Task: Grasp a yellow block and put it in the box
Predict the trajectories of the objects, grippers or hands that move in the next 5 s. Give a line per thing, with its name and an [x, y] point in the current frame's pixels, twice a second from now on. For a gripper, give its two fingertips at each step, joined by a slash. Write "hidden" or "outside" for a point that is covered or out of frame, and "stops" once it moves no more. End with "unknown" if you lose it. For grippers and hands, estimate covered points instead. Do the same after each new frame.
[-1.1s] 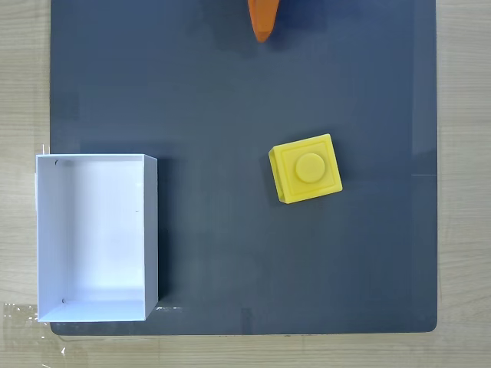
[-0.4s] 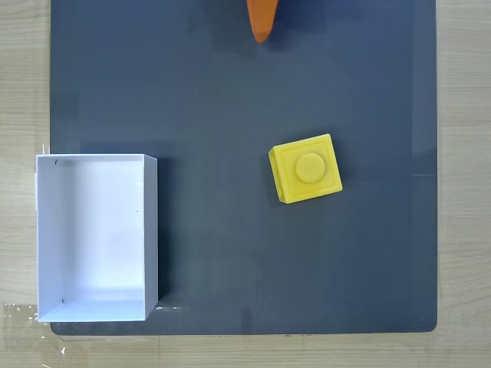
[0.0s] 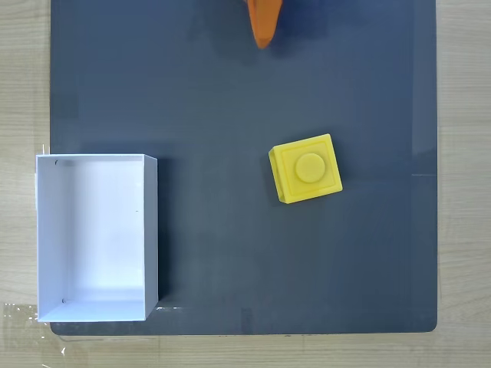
yellow block: [305, 169] [305, 169] [305, 169] [305, 169] [305, 169] [305, 169] [305, 169] [305, 169] [306, 169] [308, 169] [332, 191]
gripper: [261, 47]/[262, 48] [314, 115]/[314, 115] [319, 152]/[320, 152] [298, 176]/[376, 187] [285, 138]/[368, 135] [290, 152]/[390, 147] [275, 176]/[364, 169] [278, 173]/[361, 164] [278, 175]/[325, 169] [281, 175]/[306, 172] [295, 203]/[320, 200]

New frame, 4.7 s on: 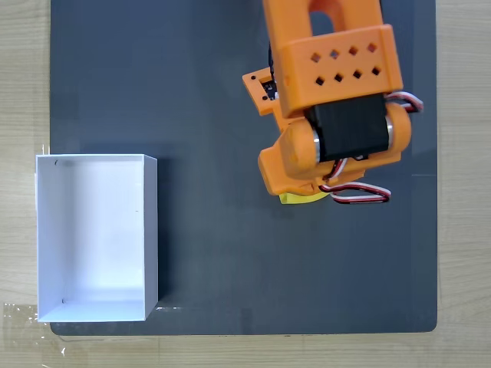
yellow block: [308, 169] [348, 205] [331, 242] [208, 236] [84, 229] [80, 230] [77, 233] [80, 238] stops
white open box: [97, 238] [97, 238] [97, 238] [97, 238] [97, 238] [96, 238] [90, 235] stops
gripper: [281, 175]/[305, 173] [327, 213]/[355, 213] [318, 219]/[344, 241] [173, 212]/[166, 242] [103, 216]/[87, 242] [89, 221]/[74, 245] [85, 215]/[56, 272] [85, 225]/[54, 288] [136, 155]/[107, 207] outside [260, 30]/[260, 31]

